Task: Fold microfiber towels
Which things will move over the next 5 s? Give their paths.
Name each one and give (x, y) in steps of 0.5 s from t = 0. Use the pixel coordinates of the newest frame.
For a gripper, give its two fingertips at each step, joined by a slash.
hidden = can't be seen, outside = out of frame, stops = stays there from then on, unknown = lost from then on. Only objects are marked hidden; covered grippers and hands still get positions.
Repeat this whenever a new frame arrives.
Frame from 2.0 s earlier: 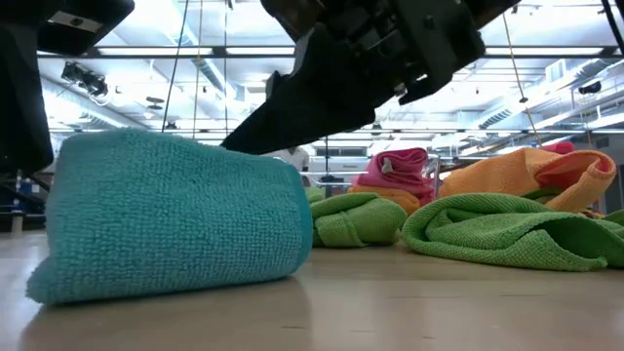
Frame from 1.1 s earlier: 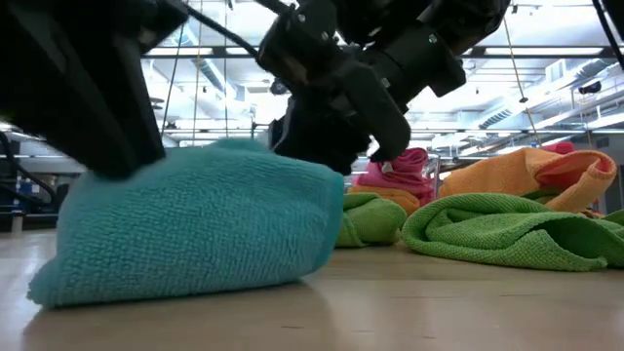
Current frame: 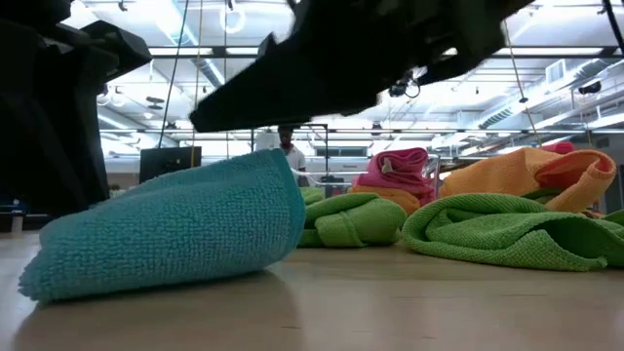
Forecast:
teal microfiber towel: (175, 228) (168, 245) (171, 246) (163, 244) (154, 239) (151, 238) (151, 237) (151, 232) (151, 227) (157, 204) (191, 192)
robot's left gripper: (98, 208)/(78, 217) (76, 193)/(51, 201) (150, 193)/(136, 201) (111, 245)/(93, 259) (109, 245)/(93, 257) (112, 242)/(97, 254) (127, 234)/(114, 245) (131, 232)/(116, 245) (72, 101)/(49, 102) (56, 95)/(30, 95) (115, 182)/(98, 191)
robot's right gripper: (199, 125)/(193, 131) (198, 239)/(197, 230) (199, 239)/(203, 235) (201, 180)/(202, 183) (244, 159)/(201, 133) (238, 243)/(192, 168) (244, 255)/(194, 184) (234, 245)/(202, 203) (223, 229)/(212, 217) (268, 143)/(248, 148) (294, 147)/(279, 164)

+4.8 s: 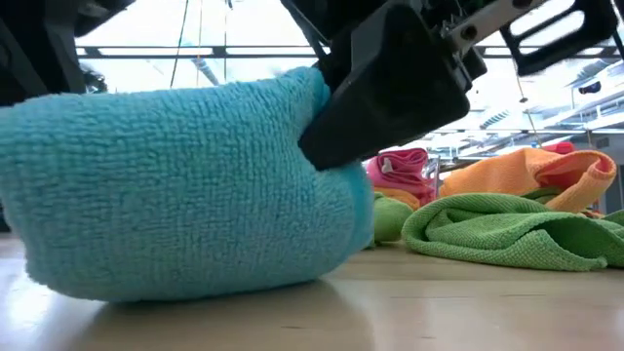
teal microfiber towel: (180, 190) (207, 194) (220, 199) (234, 205) (253, 207) (271, 213) (286, 216) (286, 218) (286, 220) (285, 223) (283, 225)
robot's left gripper: (88, 154)/(70, 159) (133, 213)/(120, 223) (158, 215)/(147, 226) (203, 237)/(193, 248) (175, 244)/(164, 255) (174, 245)/(164, 256) (145, 168)/(139, 172) (241, 133)/(236, 138) (269, 196)/(265, 201) (257, 219)/(255, 222) (255, 220)/(253, 223)
robot's right gripper: (299, 151)/(279, 163) (297, 147)/(285, 167) (294, 145)/(286, 167) (300, 160)/(296, 179) (295, 168)/(296, 182) (296, 188)/(301, 201) (314, 209)/(329, 233) (310, 211)/(326, 233) (311, 212)/(327, 233) (344, 184)/(350, 209) (354, 134)/(332, 139)

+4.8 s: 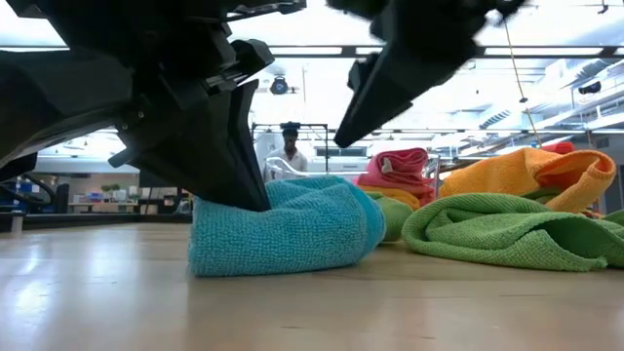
teal microfiber towel: (285, 225) (280, 224) (275, 222) (271, 220) (270, 220) (266, 220) (262, 220) (263, 219) (269, 219) (275, 219) (278, 218)
robot's left gripper: (257, 220)/(255, 222) (244, 217)/(242, 220) (239, 216)/(236, 220) (237, 214)/(232, 221) (237, 214)/(231, 222) (234, 214)/(227, 223) (223, 215)/(214, 226) (216, 216)/(206, 227) (237, 213)/(227, 224) (249, 212)/(241, 222) (254, 208)/(246, 218)
robot's right gripper: (356, 128)/(339, 144) (345, 127)/(320, 132) (317, 104)/(296, 110) (311, 154)/(289, 151) (301, 132)/(281, 132) (324, 126)/(295, 119) (332, 102)/(301, 103) (346, 199)/(297, 149) (340, 213)/(278, 150) (353, 254)/(272, 164) (342, 254)/(270, 172)

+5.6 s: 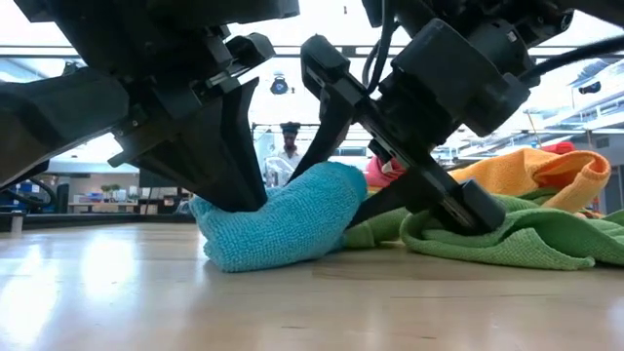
teal microfiber towel: (279, 217) (268, 206) (261, 191) (258, 170) (268, 139) (277, 118) (294, 84) (314, 59) (322, 102) (328, 139) (328, 165)
robot's left gripper: (259, 206)/(251, 217) (199, 121)/(180, 131) (212, 161)/(175, 206) (240, 177)/(232, 216) (256, 186)/(245, 215) (255, 187)/(247, 202) (278, 137)/(271, 146) (308, 103)/(305, 109) (319, 153)/(318, 157) (319, 166)/(323, 165) (317, 192)/(322, 189)
robot's right gripper: (324, 235)/(285, 192) (308, 217)/(292, 201) (292, 194)/(281, 185) (288, 160)/(279, 155) (294, 118)/(284, 115) (319, 125)/(298, 122) (425, 82)/(391, 101) (443, 47)/(425, 69) (432, 62)/(421, 72) (433, 50)/(424, 61) (434, 50)/(423, 60)

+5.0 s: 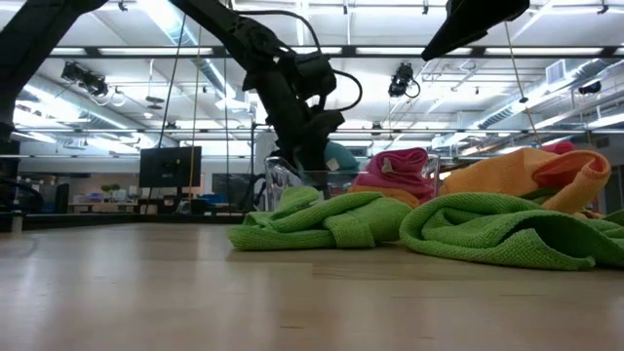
teal microfiber towel: (328, 165) (319, 156) (318, 151) (327, 141) (337, 132) (345, 126) (353, 122) (360, 118) (366, 115) (365, 114) (362, 108)
robot's left gripper: (317, 192)/(322, 189) (302, 184)/(302, 184) (298, 180)/(293, 181) (318, 169)/(312, 171) (317, 166)/(313, 167) (331, 157)/(328, 158) (336, 154)/(332, 155) (324, 138)/(312, 141) (336, 98)/(329, 94) (363, 105)/(358, 104) (359, 118)/(355, 118)
robot's right gripper: (434, 50)/(423, 60) (392, 74)/(391, 76) (362, 105)/(364, 116) (349, 105)/(356, 114) (330, 105)/(344, 110) (331, 120)/(346, 124) (338, 129)/(346, 129) (346, 121)/(348, 121) (371, 125)/(373, 125) (367, 118)/(368, 118) (364, 114)/(365, 114)

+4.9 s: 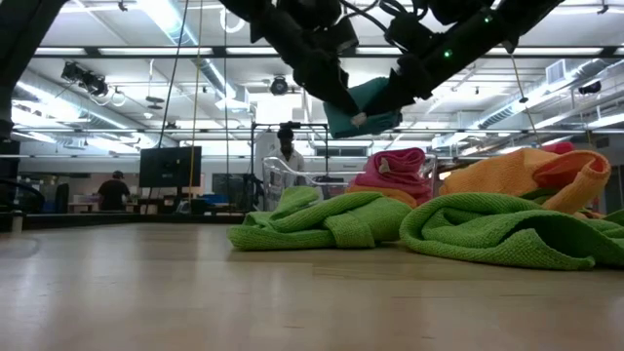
teal microfiber towel: (362, 108) (363, 108) (341, 129) (319, 169) (316, 180) (316, 182) (313, 189) (315, 189) (313, 192) stops
robot's left gripper: (359, 116)/(355, 116) (359, 118)/(356, 118) (329, 138)/(326, 138) (311, 175)/(312, 173) (305, 192)/(306, 191) (305, 191)/(307, 188) (304, 198)/(305, 197) (318, 184)/(317, 188) (308, 195)/(306, 200) (310, 195)/(302, 206) (312, 193)/(300, 201)
robot's right gripper: (364, 114)/(365, 114) (364, 115)/(365, 115) (369, 120)/(372, 120) (376, 113)/(379, 115) (375, 112)/(379, 114) (373, 106)/(376, 109) (370, 98)/(373, 102) stops

